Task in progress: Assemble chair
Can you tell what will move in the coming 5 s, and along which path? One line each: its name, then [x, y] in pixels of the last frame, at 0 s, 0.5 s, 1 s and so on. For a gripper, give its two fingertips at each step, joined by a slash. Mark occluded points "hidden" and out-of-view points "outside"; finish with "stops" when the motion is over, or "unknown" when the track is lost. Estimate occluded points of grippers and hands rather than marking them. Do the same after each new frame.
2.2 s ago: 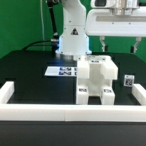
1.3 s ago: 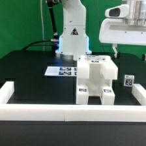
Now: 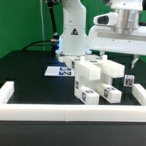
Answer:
white chair assembly: [93, 77] [91, 77] [87, 77] stops
white cube nut with tags: [129, 81] [129, 81] [129, 81] [129, 81] [129, 81] [129, 81] [129, 81] [129, 81] [129, 81] [129, 81] [129, 77]
gripper: [107, 65]/[129, 68] [103, 66]/[125, 68] [100, 66]/[122, 68] [106, 66]/[128, 68] [115, 66]/[137, 68] [115, 68]/[136, 69] [120, 72]/[140, 74] [121, 77]/[141, 79] [122, 81]/[143, 83] [125, 82]/[137, 83] [124, 82]/[132, 83]

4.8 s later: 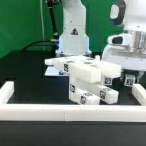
white chair assembly: [87, 77] [87, 77] [87, 77] [87, 77] [86, 77] [82, 75] [81, 75] [81, 76] [84, 77] stops
white cube nut with tags: [130, 81] [127, 71] [123, 58] [118, 54] [105, 50] [101, 49] [99, 48] [98, 51] [99, 58] [102, 56] [106, 46]
gripper: [126, 82]/[134, 83] [122, 77]/[130, 78] [117, 57]/[126, 57] [115, 55]/[124, 56] [101, 52]/[111, 52] [97, 52]/[107, 52] [93, 51]/[103, 51] [92, 52]/[102, 52] [93, 61]/[103, 62] [97, 57]/[108, 57] [100, 48]/[110, 48]

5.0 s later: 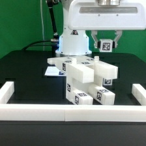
white cube nut with tags: [106, 46] [102, 48] [100, 50] [98, 53] [97, 54] [97, 55] [97, 55] [97, 55] [96, 55] [97, 55] [98, 55]
gripper: [100, 48]/[110, 48] [97, 50]/[107, 50] [93, 53]/[103, 53] [92, 54]/[102, 55] [92, 56]/[102, 57] [92, 57]/[102, 57] [92, 57]/[102, 57] [92, 56]/[102, 57] [92, 56]/[102, 57] [93, 56]/[102, 57] [95, 57]/[102, 58]

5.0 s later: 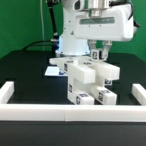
white chair assembly: [87, 78] [88, 78] [88, 78] [88, 78] [88, 78] [88, 78] [88, 78] [88, 78] [89, 78] [89, 78] [90, 78]
white cube nut with tags: [98, 55] [100, 55] [100, 55] [100, 55] [100, 55] [100, 55] [100, 55] [100, 55] [100, 55] [101, 55] [102, 55]
gripper: [95, 57]/[102, 58] [94, 56]/[105, 58] [90, 55]/[111, 57] [89, 56]/[113, 57] [89, 56]/[113, 56] [89, 57]/[112, 56] [95, 57]/[105, 57] [95, 56]/[106, 57] [96, 56]/[105, 57] [97, 56]/[105, 57] [99, 56]/[105, 58]

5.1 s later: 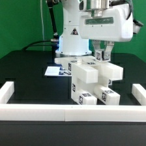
gripper: [99, 57]/[105, 58] [101, 57]/[105, 58] [97, 56]/[111, 58] [94, 56]/[116, 57] [93, 56]/[117, 57] [92, 57]/[116, 57] [98, 57]/[108, 57] [98, 57]/[108, 57] [98, 57]/[108, 57] [99, 57]/[108, 58] [100, 57]/[108, 58]

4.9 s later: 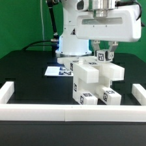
white chair assembly: [92, 78] [92, 78] [92, 78] [92, 78] [91, 78] [89, 78] [88, 78] [89, 78] [89, 78] [90, 78] [91, 78]
white cube nut with tags: [105, 56] [105, 56] [105, 56] [105, 56] [104, 56] [102, 56] stops
gripper: [100, 57]/[108, 58] [95, 56]/[113, 59] [93, 57]/[117, 58] [93, 57]/[117, 57] [93, 57]/[116, 57] [92, 58]/[110, 57] [96, 58]/[106, 58] [96, 58]/[106, 58] [96, 58]/[106, 59] [97, 58]/[106, 59] [99, 58]/[106, 59]

